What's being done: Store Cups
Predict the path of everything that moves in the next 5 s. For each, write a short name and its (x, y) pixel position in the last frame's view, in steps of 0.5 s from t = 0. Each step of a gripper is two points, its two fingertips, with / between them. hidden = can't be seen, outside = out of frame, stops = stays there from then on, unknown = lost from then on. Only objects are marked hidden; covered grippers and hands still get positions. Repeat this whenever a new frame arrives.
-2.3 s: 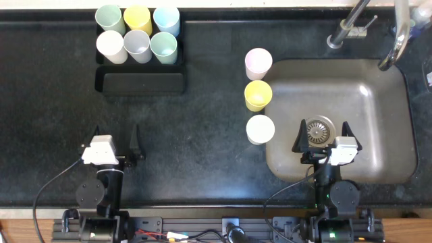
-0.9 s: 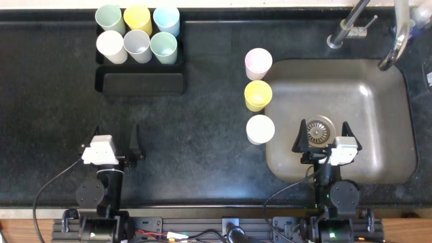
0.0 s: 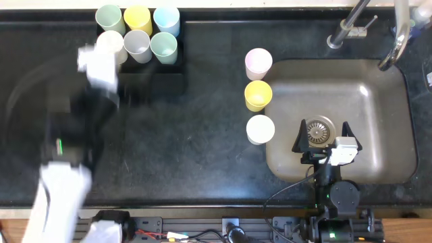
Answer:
pink cup: (258, 63) (258, 63) (258, 63) (258, 63) (253, 60) (206, 44) (97, 50) (104, 68) (108, 71) (109, 72) (110, 73)
robot's left gripper: (118, 49)/(154, 57) (220, 17)/(252, 14) (230, 47)/(262, 41) (228, 63)/(260, 58) (243, 58)/(244, 58) (192, 35)/(193, 35) (82, 66)/(82, 66) (92, 78)/(92, 78) (96, 79)/(97, 79) (100, 80)/(100, 80) (92, 94)/(107, 67)

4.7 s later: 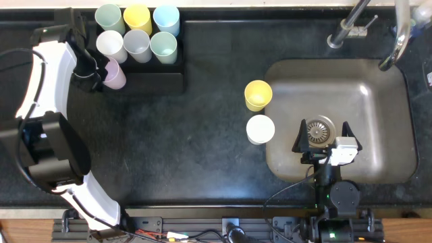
yellow cup: (258, 95) (258, 95) (258, 95) (258, 95) (258, 95) (214, 83) (167, 70) (136, 63) (137, 66) (138, 70) (138, 73)
robot's left gripper: (99, 81)/(100, 79) (91, 93)/(106, 65) (179, 54)/(211, 39) (232, 95)/(264, 90) (228, 96)/(250, 91) (239, 89)/(239, 89) (173, 58)/(173, 58) (118, 70)/(118, 69) (121, 73)/(122, 73) (125, 74)/(125, 74) (125, 79)/(131, 71)

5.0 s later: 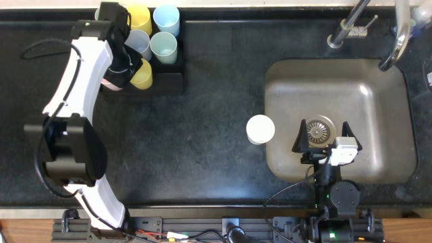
robot's left gripper: (125, 81)/(132, 69) (120, 88)/(137, 61) (80, 104)/(114, 83) (99, 112)/(138, 116) (107, 121)/(144, 126) stops
robot's right gripper: (307, 122)/(345, 124) (307, 122)/(345, 124) (307, 122)/(345, 124) (307, 122)/(345, 124) (307, 122)/(345, 124) (307, 122)/(345, 124) (307, 122)/(345, 124) (313, 116)/(357, 115) (279, 122)/(314, 110) (266, 123)/(293, 104) (267, 134)/(292, 115)

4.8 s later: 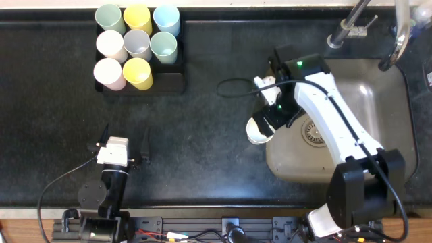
white cup: (260, 130) (263, 128) (257, 98) (174, 73) (171, 69) (171, 73) stops
robot's right gripper: (266, 132)/(291, 113) (276, 123)/(280, 120) (273, 101)/(273, 101) (192, 62)/(192, 62) (187, 60)/(187, 60) (183, 66)/(183, 66) (183, 68)/(183, 68) (185, 70)/(185, 70) (187, 71)/(187, 71) (178, 79)/(201, 58) (189, 38)/(219, 18)

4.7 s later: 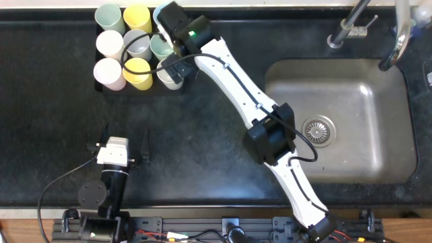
robot's right gripper: (180, 73)/(204, 52) (223, 20)/(259, 4) (337, 71)/(391, 73) (313, 143)/(354, 147) (316, 145)/(355, 150) (315, 120)/(352, 127) (316, 120)/(354, 127) (316, 120)/(354, 127) (312, 120)/(350, 125) (304, 122)/(342, 123) (304, 122)/(342, 123)

